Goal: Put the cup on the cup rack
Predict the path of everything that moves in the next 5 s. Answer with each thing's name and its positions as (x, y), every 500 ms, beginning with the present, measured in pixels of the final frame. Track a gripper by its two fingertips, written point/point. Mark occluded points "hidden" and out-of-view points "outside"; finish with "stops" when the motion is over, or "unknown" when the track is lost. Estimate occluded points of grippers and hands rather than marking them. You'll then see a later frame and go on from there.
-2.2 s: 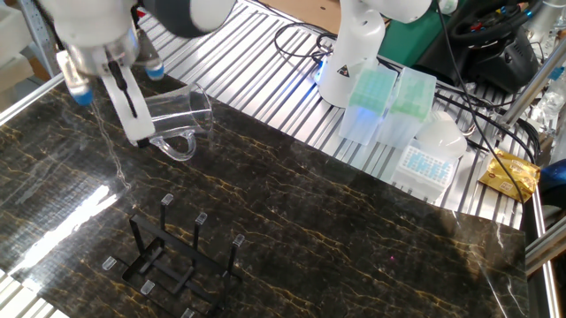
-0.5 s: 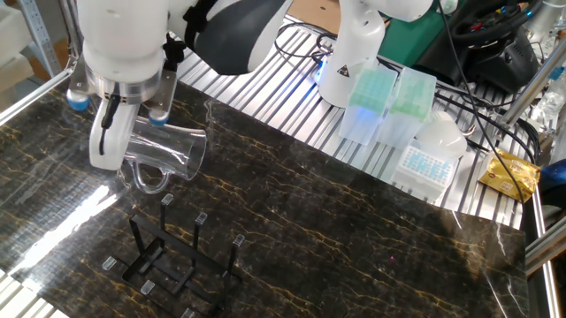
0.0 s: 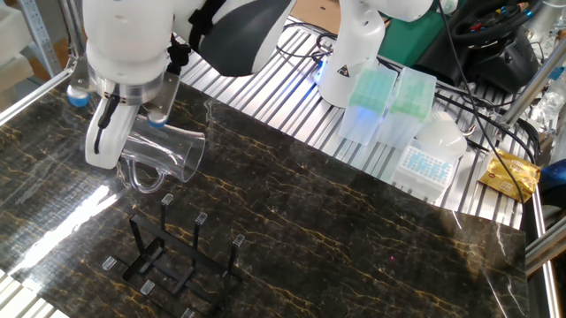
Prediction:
clear cup with handle: (161, 150) (165, 148) (166, 147) (167, 145) (162, 147) (147, 154) (136, 160) (135, 164) (132, 169) (131, 172) (137, 177)
gripper: (132, 120)/(118, 155) (131, 120)/(123, 156) (132, 120)/(124, 156) (133, 121)/(128, 157) (131, 121)/(118, 156) (124, 119)/(101, 152) (115, 121)/(88, 152) (118, 124)/(90, 155) (117, 131)/(89, 161) (116, 133)/(89, 162) (123, 139)/(95, 168)

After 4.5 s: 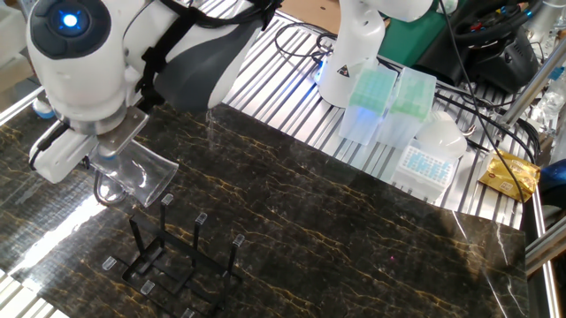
clear cup with handle: (131, 172) (137, 177) (141, 181) (146, 185) (148, 187) (149, 189) (150, 191) (152, 194) (154, 196) stops
gripper: (116, 133)/(89, 162) (125, 140)/(96, 169) (134, 143)/(105, 171) (135, 145)/(105, 172) (137, 148)/(107, 174) (137, 150)/(108, 176) (138, 151)/(108, 177) (141, 153)/(111, 179) (144, 156)/(114, 181) (144, 156)/(114, 181) (149, 158)/(118, 182)

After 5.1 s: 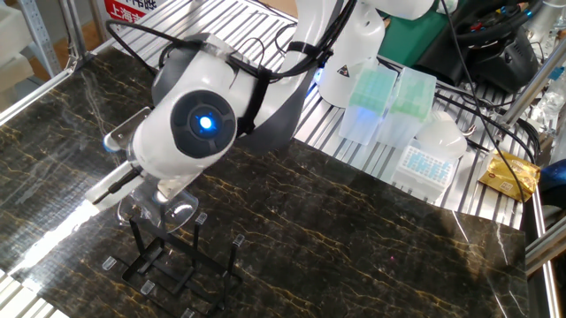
clear cup with handle: (157, 200) (161, 201) (162, 203) (162, 204) (164, 205) (165, 207) (165, 208) stops
gripper: (149, 158)/(119, 182) (153, 162)/(122, 186) (154, 167)/(123, 190) (155, 169)/(125, 193) (157, 171)/(127, 194) (159, 172)/(129, 196) (159, 173)/(130, 197) stops

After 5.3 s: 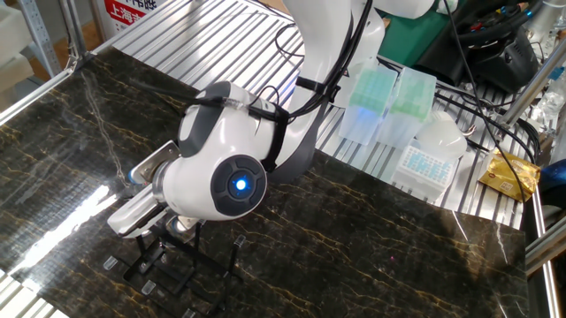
gripper: (162, 176)/(133, 200) (162, 176)/(133, 200) (166, 175)/(131, 204) (159, 169)/(124, 200) (142, 147)/(109, 182) (143, 137)/(115, 176) (146, 128)/(131, 172) (143, 127)/(139, 171) (140, 127)/(147, 169) (136, 128)/(154, 167) (136, 128)/(154, 167)

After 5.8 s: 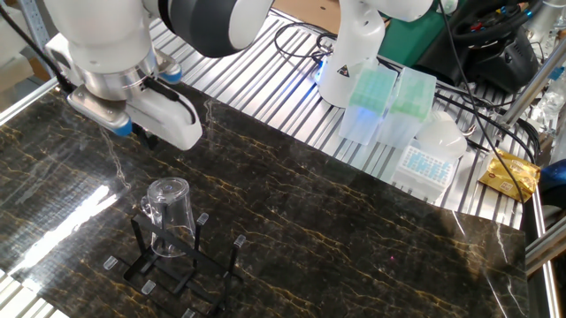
gripper: (136, 128)/(154, 167) (151, 147)/(151, 147) (151, 148)/(151, 148) (149, 148)/(149, 148) (147, 146)/(147, 146) (150, 149)/(150, 149) (163, 151)/(163, 151) (201, 157)/(201, 157) (215, 159)/(215, 159) (223, 156)/(223, 156) (228, 157)/(228, 157)

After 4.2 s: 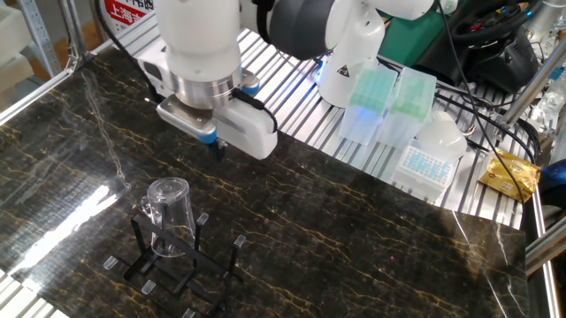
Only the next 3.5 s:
gripper: (216, 159)/(216, 159) (224, 155)/(224, 155) (228, 157)/(228, 157) (229, 155)/(229, 155) (231, 148)/(231, 148) stops

